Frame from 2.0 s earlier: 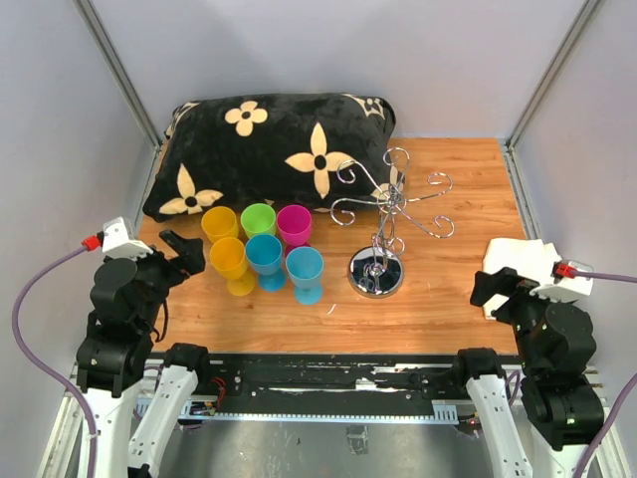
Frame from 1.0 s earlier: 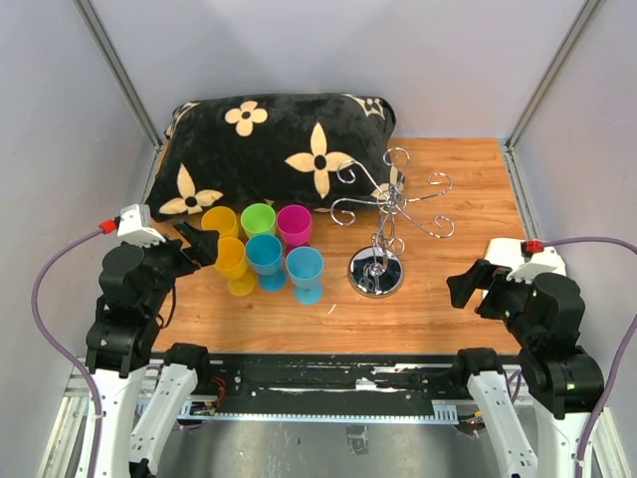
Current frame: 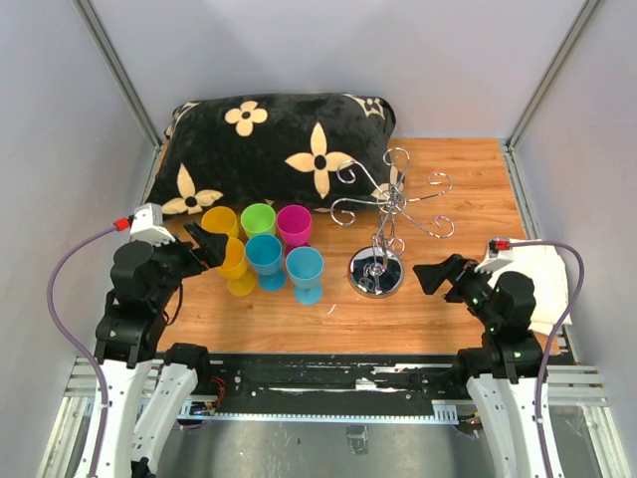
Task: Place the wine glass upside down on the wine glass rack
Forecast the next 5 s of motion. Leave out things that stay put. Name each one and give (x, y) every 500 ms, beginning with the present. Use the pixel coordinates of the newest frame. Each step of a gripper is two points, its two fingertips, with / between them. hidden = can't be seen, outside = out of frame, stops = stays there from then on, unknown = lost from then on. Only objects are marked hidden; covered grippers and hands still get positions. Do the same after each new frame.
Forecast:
chrome wine glass rack: (385, 225) (385, 225) (385, 225) (385, 225) (386, 222) (388, 214) (392, 200) (396, 195) stops
robot's left gripper: (193, 243)/(225, 234) (194, 242)/(226, 233) (195, 242)/(227, 232) (198, 241)/(229, 232) (202, 241)/(233, 233) (205, 241)/(236, 234) (206, 242)/(237, 234) (206, 242)/(237, 234) (205, 242)/(236, 234) (207, 240)/(238, 233) (198, 235)/(231, 228)
robot's right gripper: (416, 266)/(442, 270) (381, 271)/(409, 263) (375, 257)/(403, 247) (374, 243)/(395, 234) (370, 231)/(382, 225) (375, 215)/(379, 213) (384, 197)/(389, 197) (382, 206)/(416, 202) (383, 222)/(419, 214) (399, 257)/(433, 254) (387, 292)/(418, 286)

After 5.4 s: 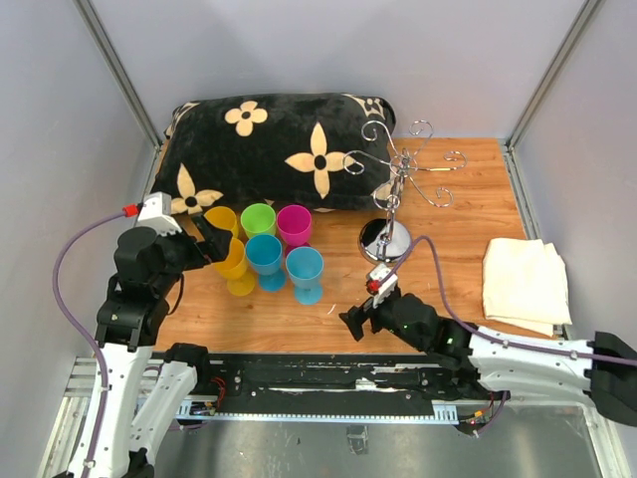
light blue plastic wine glass: (306, 273) (306, 273) (305, 273) (304, 272) (305, 266) (303, 266) (309, 270) (332, 271) (357, 270) (367, 268) (372, 266)
robot's left gripper: (197, 238)/(230, 231) (196, 238)/(229, 231) (193, 238)/(226, 230) (190, 239)/(223, 230) (190, 239)/(223, 230) (190, 239)/(223, 230) (190, 239)/(223, 230) (189, 240)/(221, 230) (207, 240)/(235, 231) (227, 231)/(246, 223) (275, 241)/(289, 239)
robot's right gripper: (341, 312)/(367, 289) (312, 303)/(334, 273) (301, 303)/(323, 273) (291, 294)/(315, 266) (290, 279)/(316, 255) (286, 278)/(310, 255) (290, 278)/(311, 256) (312, 286)/(332, 263) (337, 279)/(359, 253) (345, 280)/(367, 253) (344, 278)/(365, 250)

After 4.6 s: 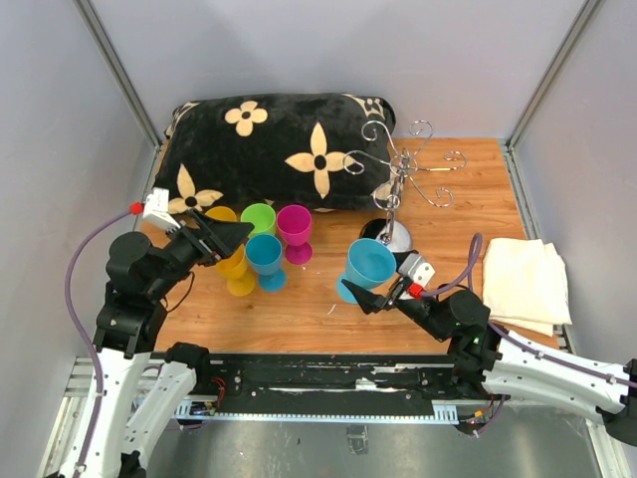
light blue plastic wine glass: (367, 268) (374, 265) (381, 261) (380, 257) (378, 258) (369, 255) (345, 243) (336, 265) (334, 291) (334, 290) (341, 289)
robot's left gripper: (234, 230)/(252, 223) (293, 249)/(307, 248) (324, 256)/(335, 257) (335, 260)/(341, 260) (335, 255)/(335, 255) (321, 244)/(321, 244) (295, 224)/(295, 224) (293, 236)/(293, 236) (316, 253)/(316, 253) (322, 250)/(322, 250) (335, 257)/(335, 257)
robot's right gripper: (344, 278)/(365, 251) (348, 275)/(370, 246) (354, 270)/(376, 239) (352, 266)/(375, 235) (351, 266)/(374, 235) (356, 284)/(379, 248) (368, 312)/(389, 274) (386, 326)/(406, 297) (395, 301)/(421, 269) (375, 294)/(400, 270) (348, 277)/(366, 264)

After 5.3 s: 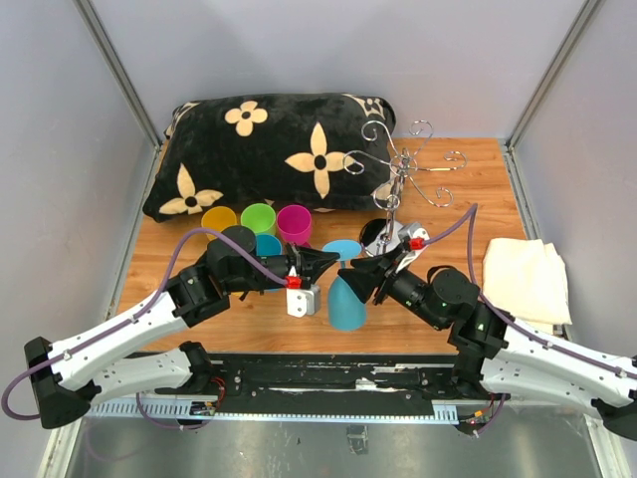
light blue plastic wine glass: (345, 289) (346, 291) (349, 294) (391, 300) (417, 297) (426, 283) (458, 270) (477, 253) (491, 231) (467, 211) (480, 167)
robot's left gripper: (339, 259)/(339, 259) (340, 261)/(340, 261) (338, 254)/(338, 264) (323, 211)/(338, 244) (320, 163)/(353, 190) (316, 158)/(344, 170) (334, 162)/(348, 166) (339, 165)/(352, 168) (340, 166)/(352, 169) (338, 164)/(350, 168) (335, 163)/(347, 166)
robot's right gripper: (340, 269)/(350, 261) (338, 270)/(341, 267) (343, 271)/(345, 269) (385, 277)/(388, 275) (414, 281)/(417, 278) (420, 272)/(423, 269) (460, 256)/(464, 254) (470, 241)/(474, 239) (494, 220)/(499, 217) (435, 208)/(439, 205) (405, 129)/(409, 126)

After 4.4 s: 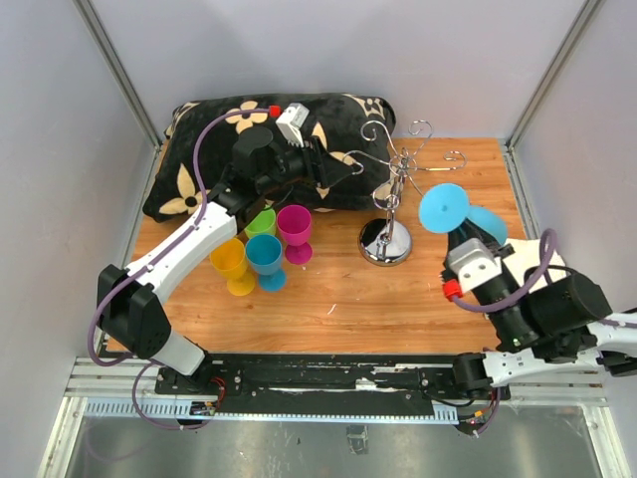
light blue plastic wine glass: (465, 217) (478, 173) (500, 137) (494, 177) (480, 164) (472, 160) (464, 165) (455, 170) (443, 175) (442, 182) (441, 184)
robot's left gripper: (338, 165)/(351, 168) (335, 163)/(347, 166) (333, 163)/(345, 165) (333, 166)/(344, 168) (328, 162)/(338, 164) (328, 161)/(338, 162) (344, 163)/(354, 164) (350, 161)/(354, 161) stops
robot's right gripper: (447, 210)/(452, 207) (399, 139)/(403, 135) (490, 118)/(495, 116) (499, 154)/(503, 154) (484, 144)/(487, 143) (476, 142)/(478, 140) (467, 142)/(468, 140) (456, 151)/(458, 149) (441, 159)/(443, 157) (439, 165)/(441, 163) (435, 174)/(437, 172)

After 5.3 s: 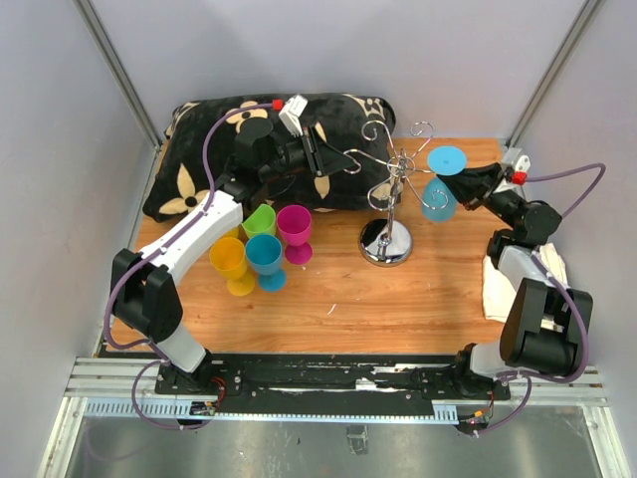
light blue plastic wine glass: (441, 185) (449, 182) (453, 178) (448, 176) (444, 177) (443, 181) stops
robot's left gripper: (348, 160)/(351, 160) (348, 161)/(351, 160) (349, 160)/(351, 160) (349, 161)/(351, 161) (349, 161)/(351, 161) (348, 161)/(350, 161) (348, 161)/(350, 161) (351, 161)/(354, 161) (349, 160)/(357, 160) (333, 154)/(353, 154) (280, 162)/(309, 167)
robot's right gripper: (439, 172)/(441, 170) (453, 168)/(456, 166) (453, 161)/(456, 159) (442, 160)/(445, 158) (439, 164)/(441, 162) (435, 169)/(440, 164) (436, 178)/(456, 162) (450, 196)/(484, 185) (456, 231)/(492, 233) (435, 262)/(471, 263) (425, 268)/(460, 264)

